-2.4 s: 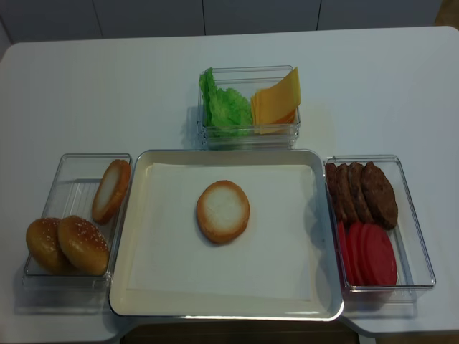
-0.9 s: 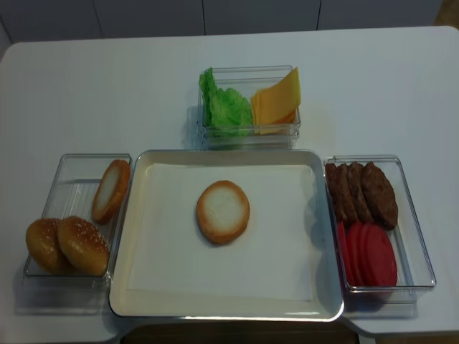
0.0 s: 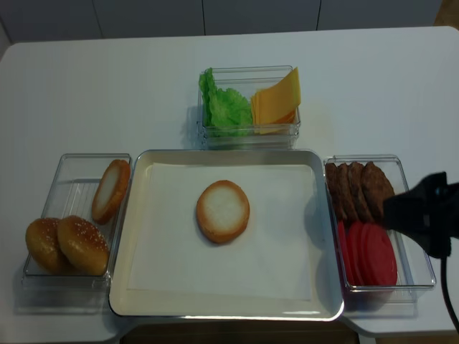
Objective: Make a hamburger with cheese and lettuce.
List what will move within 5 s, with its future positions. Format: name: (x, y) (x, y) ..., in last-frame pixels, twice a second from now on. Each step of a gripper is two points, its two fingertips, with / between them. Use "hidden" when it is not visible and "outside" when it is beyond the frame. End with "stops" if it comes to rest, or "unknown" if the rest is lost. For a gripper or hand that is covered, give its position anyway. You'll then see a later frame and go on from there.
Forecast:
black robot gripper: (385, 224)/(387, 209) (338, 210)/(346, 203) (295, 183)/(313, 178) (267, 153)/(299, 145) (247, 129)/(291, 118) (226, 98)/(269, 96) (214, 76)/(267, 74) (210, 83)/(260, 76) (207, 89)/(255, 81) (207, 94)/(254, 84) (211, 97)/(251, 88)

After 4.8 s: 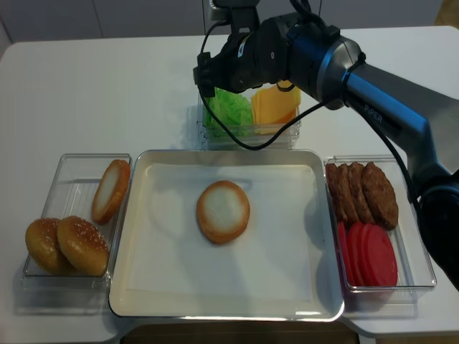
green lettuce leaf: (221, 106) (222, 106) (223, 106) (222, 106) (221, 105) (227, 101) (237, 96) (250, 97) (261, 120) (256, 148) (251, 159)
black robot gripper: (208, 97)/(252, 87) (216, 97)/(247, 90) (220, 96)/(241, 91) (225, 96)/(236, 94) (228, 94)/(233, 93) (233, 84)/(238, 83) (243, 73)/(248, 73) (254, 69)/(259, 69) (259, 97)/(265, 96) (249, 130)/(254, 128) (242, 142)/(247, 141)

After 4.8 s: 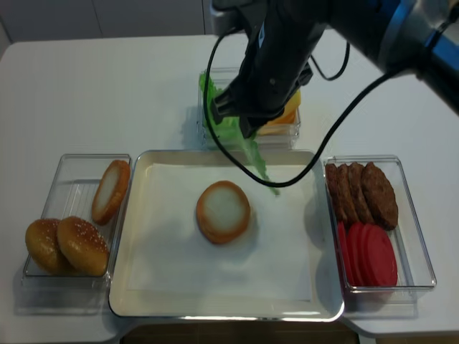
green lettuce leaf: (255, 155) (245, 165) (238, 173) (234, 181) (232, 185) (223, 210) (217, 224) stops
black robot gripper: (245, 138)/(250, 136) (239, 149)/(243, 147) (233, 151)/(237, 149) (227, 162)/(231, 160) (222, 168)/(227, 166) (219, 170)/(227, 167) (216, 172)/(227, 168) (217, 165)/(231, 160) (231, 130)/(246, 125) (257, 79)/(275, 75) (316, 32)/(343, 29)

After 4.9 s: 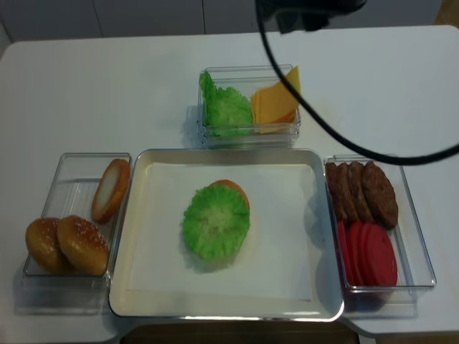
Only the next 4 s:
black robot gripper: (284, 33)/(313, 30) (418, 28)/(440, 25) outside outside outside outside outside outside outside

